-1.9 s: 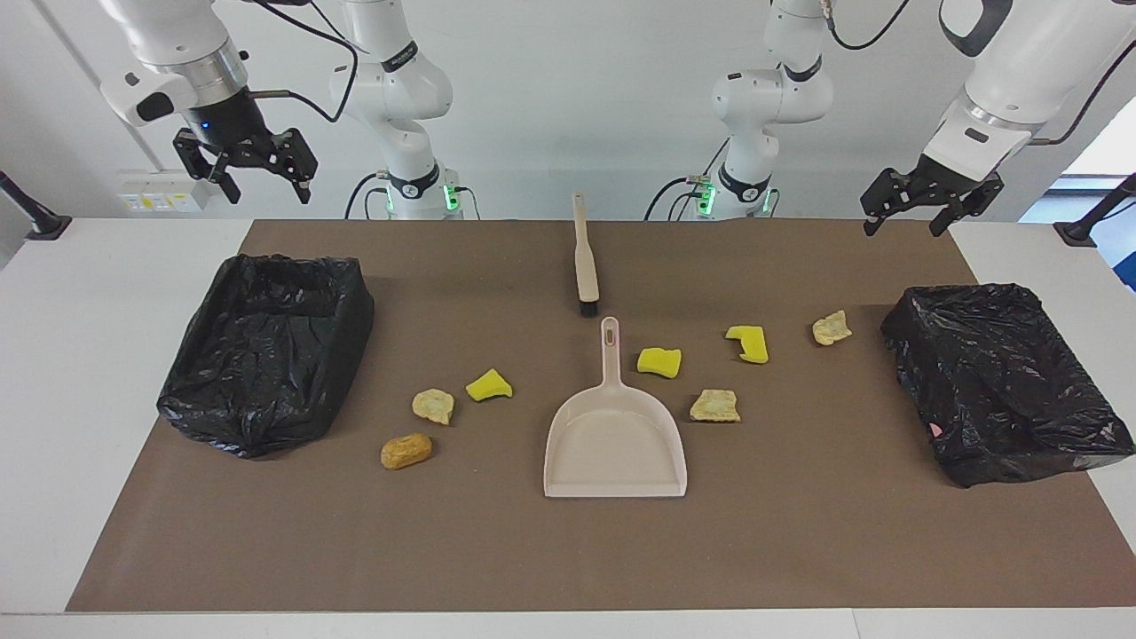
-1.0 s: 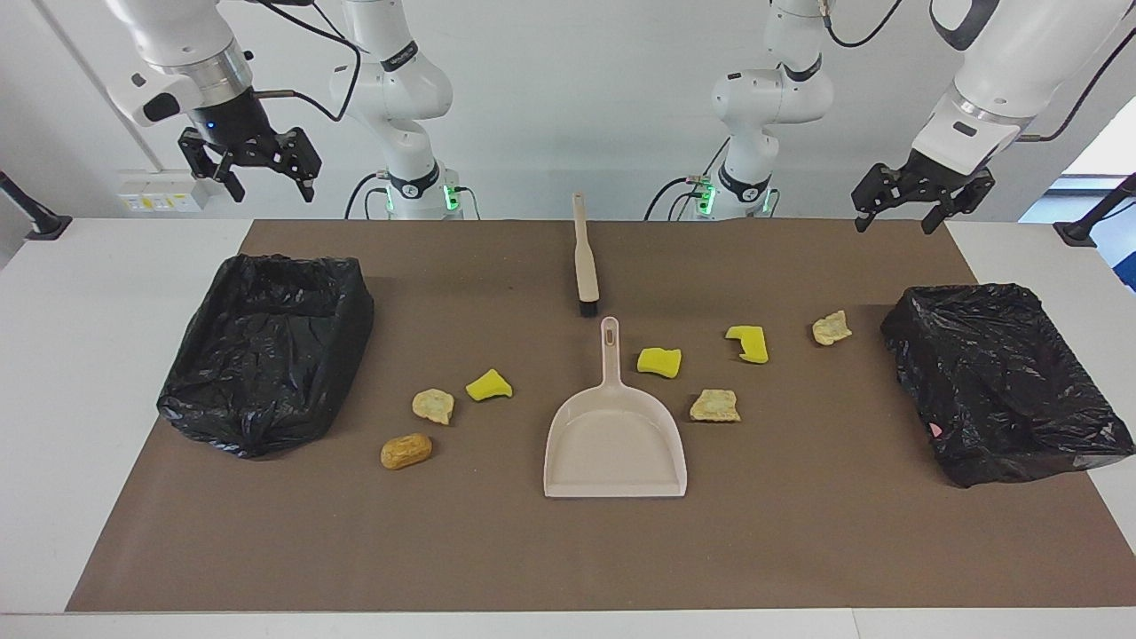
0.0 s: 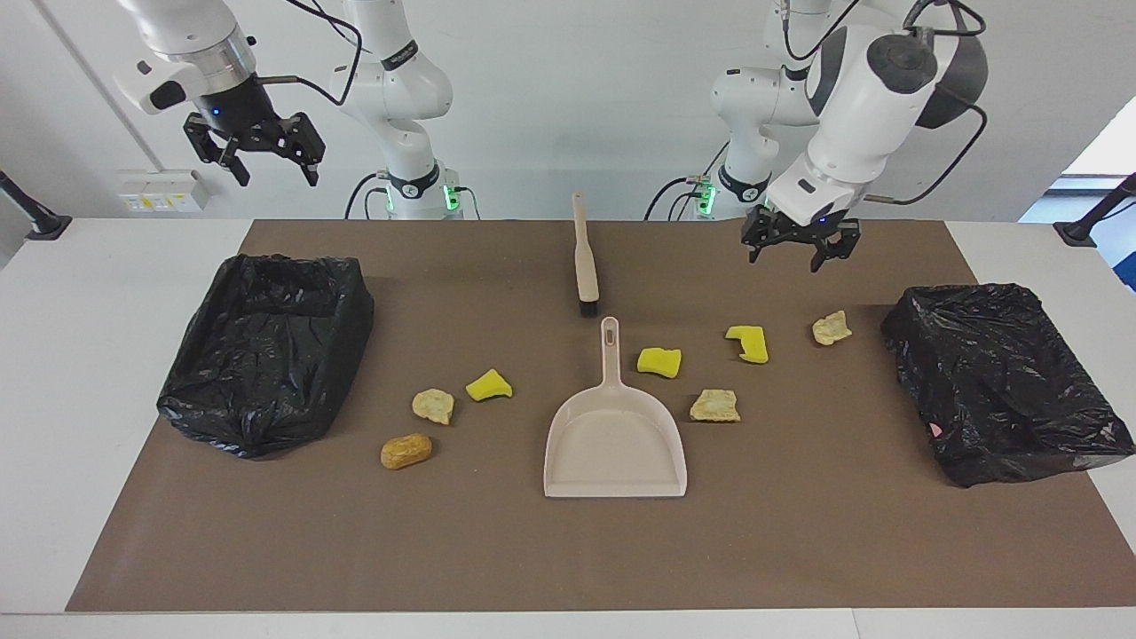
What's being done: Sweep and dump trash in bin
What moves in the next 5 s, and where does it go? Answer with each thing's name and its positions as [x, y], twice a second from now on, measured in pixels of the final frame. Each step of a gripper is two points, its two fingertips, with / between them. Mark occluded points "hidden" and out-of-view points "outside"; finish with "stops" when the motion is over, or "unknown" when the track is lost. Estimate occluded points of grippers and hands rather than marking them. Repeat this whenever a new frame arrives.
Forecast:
beige hand brush: [586, 263] [586, 263] [586, 263] [586, 263] [586, 263] [586, 263] [592, 263] [662, 268] [751, 280] [829, 292] [851, 291]
robot's left gripper: [757, 258]/[814, 266] [666, 258]/[715, 264] [585, 236]/[628, 241] [551, 233]/[590, 239] [557, 232]/[593, 235] [562, 230]/[588, 231] [581, 229]/[593, 229] [637, 230]/[648, 226] [712, 246]/[722, 239] [792, 260]/[804, 254] [822, 257]/[833, 251]
robot's right gripper: [248, 182]/[311, 182] [253, 180]/[317, 180] [264, 228]/[327, 229] [300, 279]/[361, 280] [375, 304]/[433, 309] [432, 327]/[488, 328] [498, 347]/[554, 345] [561, 366]/[612, 362] [577, 359]/[628, 354] [581, 365]/[629, 360] [591, 364]/[628, 359]

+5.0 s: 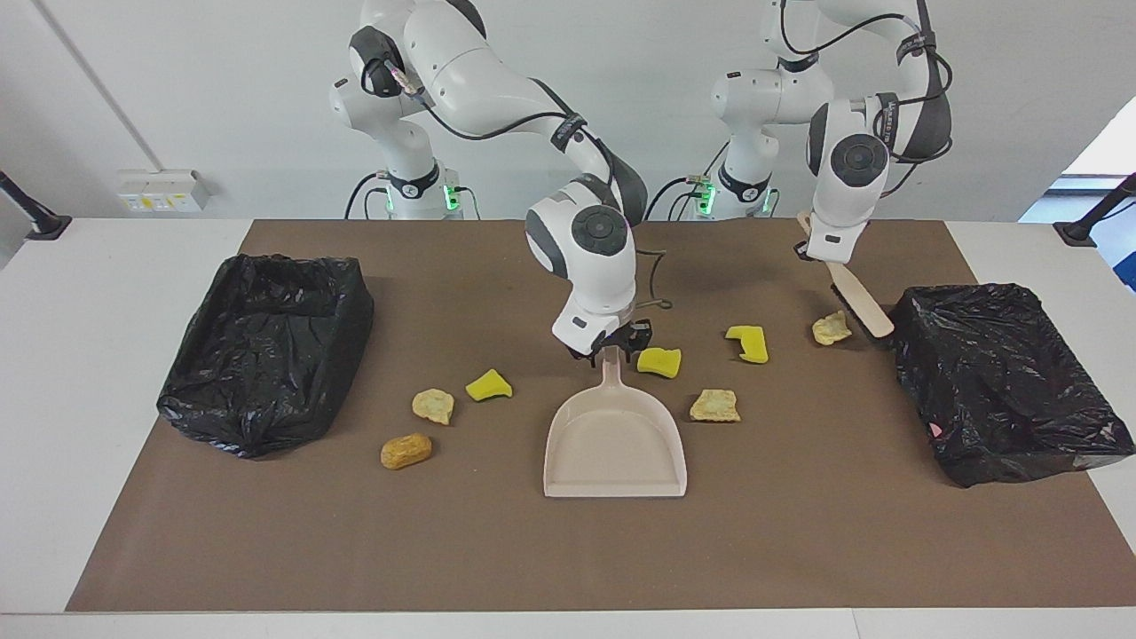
beige hand brush: [852, 291] [808, 306] [759, 318] [742, 325] [758, 343] [759, 353] [755, 353] [736, 350] [682, 336] [652, 328] [657, 336]
beige dustpan: [614, 431] [620, 429] [609, 421] [557, 398] [552, 366] [571, 342] [581, 330] [588, 343] stops
yellow sponge block: [659, 362] [659, 362] [657, 362] [653, 364] [651, 364] [651, 364] [652, 364] [653, 363] [638, 353] [611, 343] [599, 344]
L-shaped yellow sponge piece: [749, 343] [740, 342] [711, 340] [687, 336] [680, 335] [680, 335] [680, 335] [677, 334] [650, 321] [630, 312] [624, 312]
bread piece with ridged crust: [831, 328] [798, 337] [742, 345] [717, 349] [715, 347] [719, 346] [720, 346] [709, 343] [670, 326] [640, 317] [626, 319]
large pale bread chunk: [715, 406] [715, 406] [715, 406] [715, 406] [715, 406] [715, 406] [715, 406] [710, 406] [665, 407] [645, 409] [647, 410]
robot's left gripper: [821, 257]/[832, 251] [780, 277]/[791, 272] [730, 283]/[742, 281] [715, 285]/[727, 284] [747, 305]/[760, 305] [742, 314]/[754, 314] [739, 313]/[751, 313] [723, 311]/[736, 311] [675, 298]/[687, 299] [628, 285]/[641, 287] [635, 295]/[647, 296]
robot's right gripper: [592, 364]/[627, 360] [597, 360]/[614, 358] [582, 356]/[600, 352] [490, 332]/[507, 323] [475, 331]/[485, 317] [500, 318]/[506, 304] [516, 308]/[520, 295] [522, 327]/[527, 313] stops

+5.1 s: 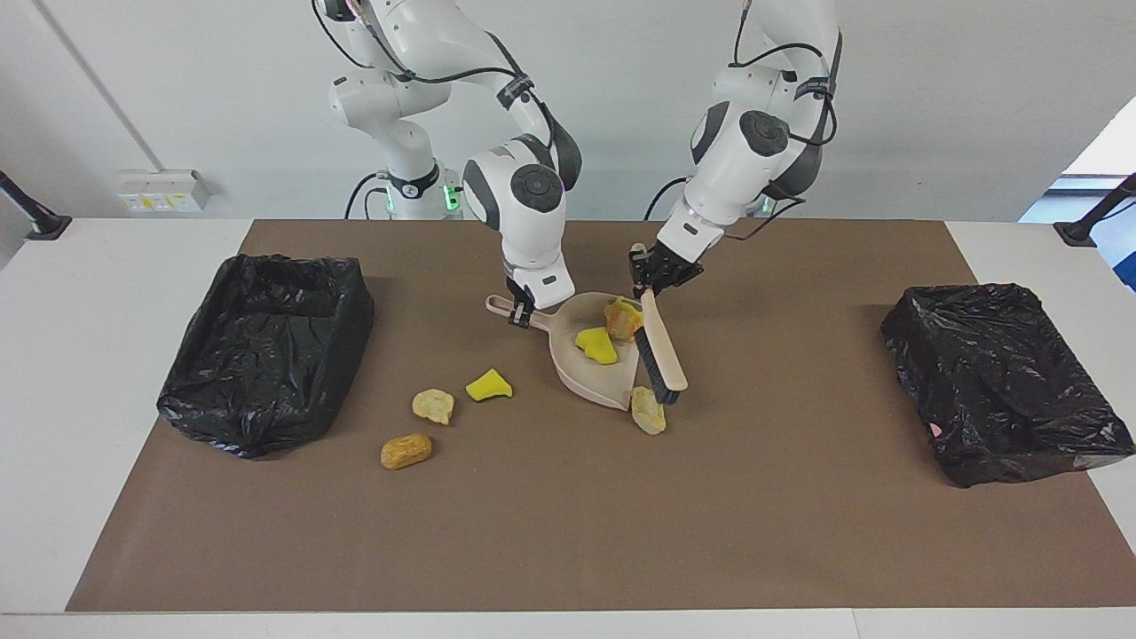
beige hand brush: [659, 337] [701, 357] [662, 348] [635, 334] [685, 345] [706, 334] [673, 307] [634, 277] [622, 268] stops
beige dustpan: [588, 344] [593, 351] [593, 351] [593, 351] [589, 351] [558, 344] [470, 331] [348, 323] [249, 312] [192, 308] [176, 308]
yellow sponge block: [596, 344] [596, 353] [596, 353] [574, 355] [564, 353] [527, 342] [434, 326] [314, 317] [216, 305] [164, 299] [178, 307]
L-shaped yellow sponge piece: [623, 312] [635, 328] [634, 328] [599, 322] [589, 319] [561, 312] [481, 298] [368, 289] [275, 280] [223, 282] [225, 296]
bread piece with ridged crust: [623, 319] [628, 334] [628, 335] [598, 337] [590, 336] [560, 328] [479, 316] [366, 308] [274, 300] [224, 302] [225, 325]
large pale bread chunk: [648, 410] [648, 410] [632, 405] [595, 391] [582, 387] [539, 380] [437, 367] [307, 360] [204, 345] [149, 339] [178, 344]
robot's left gripper: [637, 295]/[649, 296] [686, 314]/[698, 315] [667, 309]/[679, 314] [640, 286]/[651, 292] [688, 309]/[700, 312] [702, 292]/[715, 293] [652, 263]/[665, 263] [617, 240]/[628, 239] [608, 239]/[621, 238] [607, 251]/[648, 245] [677, 285]/[720, 277]
robot's right gripper: [522, 327]/[527, 313] [529, 320]/[537, 308] [529, 319]/[538, 307] [529, 319]/[538, 307] [529, 318]/[538, 307] [493, 294]/[505, 284] [408, 269]/[425, 260] [285, 257]/[304, 248] [175, 232]/[196, 224] [122, 229]/[143, 222] [109, 237]/[130, 229]

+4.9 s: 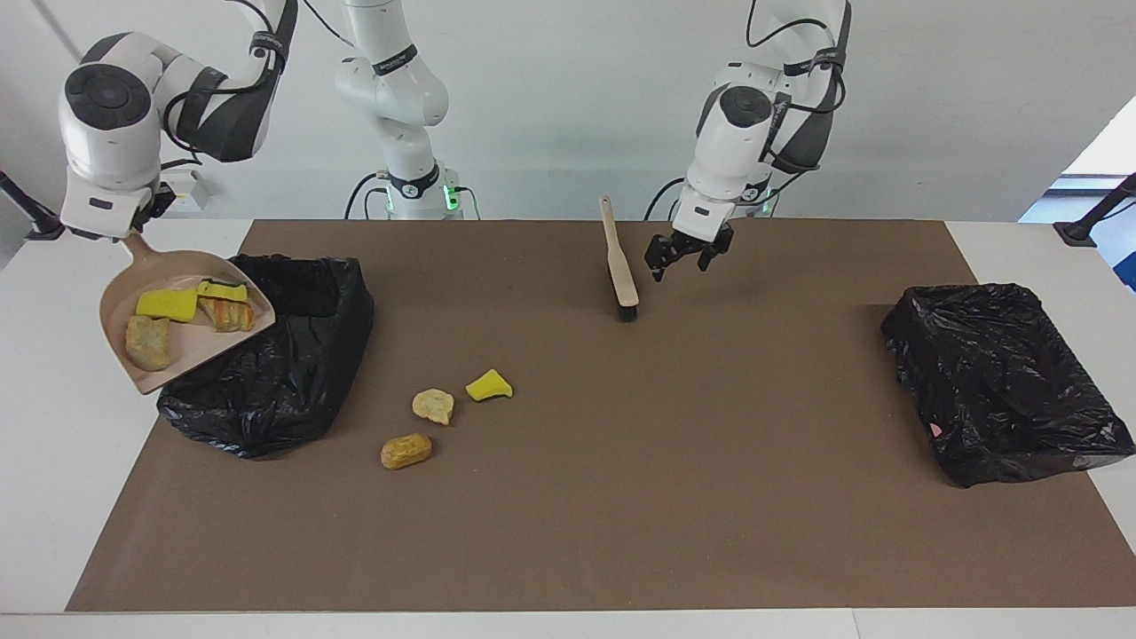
beige dustpan: [181, 309] [160, 307] [157, 298] [140, 289] [135, 279] [188, 296] [296, 329] [457, 369] [571, 400] [631, 419] [646, 425]
yellow sponge block: [167, 304] [213, 318] [233, 327] [230, 327] [232, 334] hidden [233, 335] stops
L-shaped yellow sponge piece: [224, 293] [231, 305] [238, 296] [247, 302] [244, 307] hidden [243, 307] stops
bread piece with ridged crust: [225, 312] [224, 365] stops
large pale bread chunk: [147, 341] [276, 353] [278, 353] [279, 353] [279, 353] [279, 353] hidden [279, 353] stops
robot's left gripper: [656, 278]/[698, 268] [759, 278]/[810, 280] [841, 228]/[899, 234] [857, 225]/[919, 229] [858, 233]/[921, 237] [858, 233]/[920, 238] [852, 232]/[914, 238] [868, 230]/[930, 234] stops
robot's right gripper: [111, 236]/[133, 228] [91, 231]/[114, 224] [82, 223]/[103, 214] [59, 211]/[80, 201] [40, 191]/[65, 183] [111, 212]/[136, 204] [251, 244]/[274, 239] [415, 289]/[435, 284] [544, 329]/[561, 324] [603, 354]/[620, 351] [616, 357]/[633, 354]

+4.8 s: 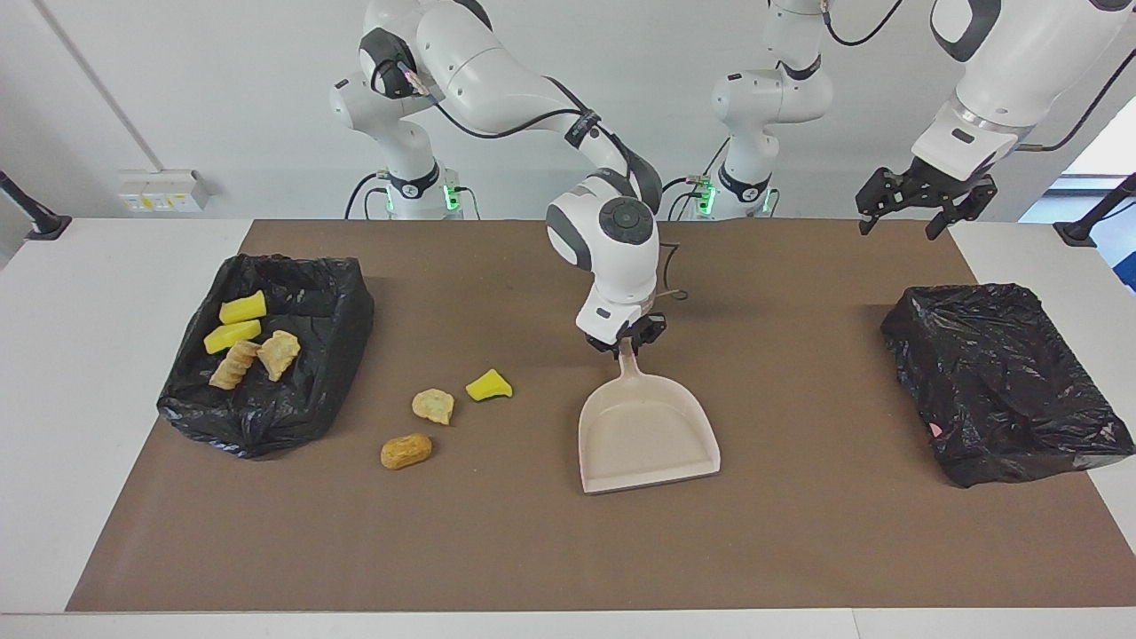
beige hand brush: hidden [619, 268] [619, 268] [619, 268] [619, 268] [619, 268] [619, 268] [619, 268] [619, 268] [612, 262] [540, 274]
beige dustpan: [646, 424] [646, 425] [646, 426] [646, 426] [646, 426] [646, 426] [646, 426] [647, 426] [651, 427] [688, 433] [696, 440]
robot's left gripper: [868, 230]/[930, 234] [863, 230]/[925, 234] [849, 237]/[912, 242] [810, 277]/[873, 284] [733, 325]/[791, 335] [629, 344]/[680, 351] [610, 340]/[658, 341] [611, 348]/[634, 347] [620, 346]/[636, 345] [661, 347]/[679, 346] [708, 350]/[725, 355]
robot's right gripper: [616, 357]/[633, 354] [607, 349]/[645, 342] [588, 308]/[637, 300] [587, 234]/[632, 225] [591, 225]/[632, 217] [587, 219]/[627, 212] [590, 221]/[626, 214] [596, 224]/[624, 219] [606, 224]/[617, 222] [597, 216]/[608, 214] [539, 220]/[552, 220]

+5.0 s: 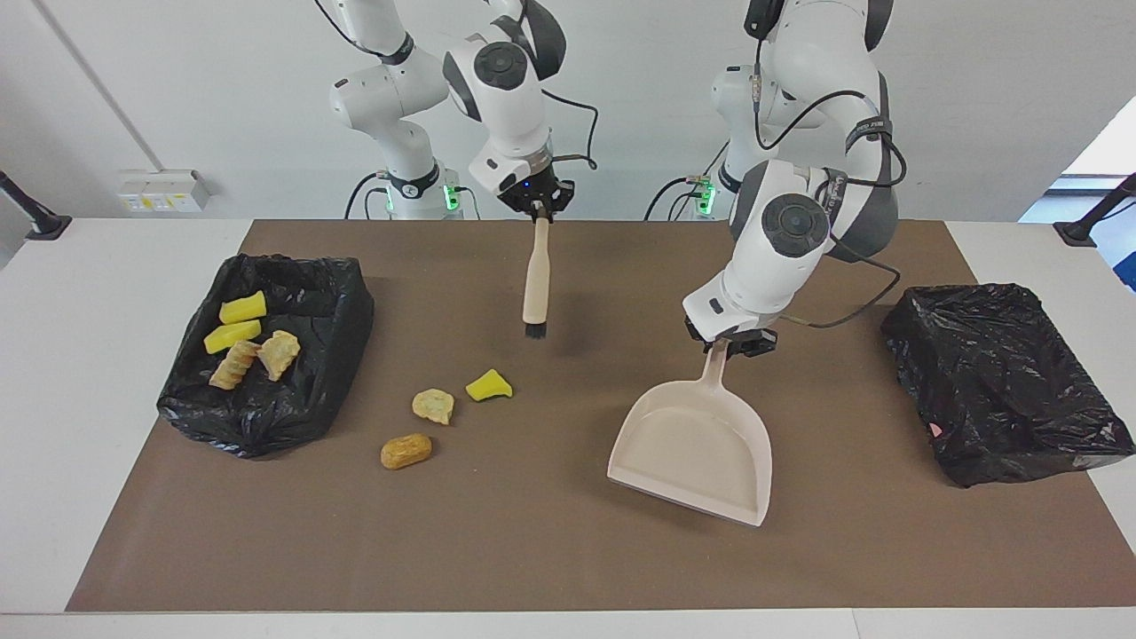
beige hand brush: [536, 275] [418, 332] [359, 385] [352, 403] [393, 397] [458, 372] [517, 353] [560, 334] [518, 312] [537, 273] [569, 266]
beige dustpan: [696, 440] [673, 414] [634, 375] [611, 350] [606, 347] [607, 345] [607, 344] [604, 351] [627, 363] [677, 367] [766, 346]
small pale bread chunk: [433, 406] [433, 406] [433, 406] [433, 406] [435, 403] [491, 382] [546, 363] [591, 348] [612, 362] [660, 364] [747, 341]
yellow sponge wedge: [488, 385] [488, 385] [488, 385] [488, 385] [488, 385] [531, 376] [582, 363] [622, 350] [649, 363] [701, 366] [789, 350]
brown bread roll: [406, 451] [406, 451] [406, 451] [406, 451] [434, 436] [499, 409] [552, 389] [605, 378] [633, 392] [690, 399] [774, 380]
robot's left gripper: [708, 349]/[726, 355] [724, 341]/[739, 352] [696, 316]/[707, 328] [677, 299]/[686, 311] [672, 298]/[680, 310] [673, 298]/[681, 310] [674, 298]/[682, 310] [671, 309]/[679, 321] [699, 323]/[707, 335] [752, 321]/[762, 335] [840, 311]/[850, 327]
robot's right gripper: [534, 222]/[546, 222] [421, 270]/[435, 270] [347, 320]/[363, 320] [331, 343]/[347, 342] [372, 340]/[386, 338] [438, 317]/[451, 314] [501, 297]/[513, 293] [540, 280]/[552, 276] [506, 251]/[519, 248] [524, 213]/[537, 211] [570, 200]/[583, 199]

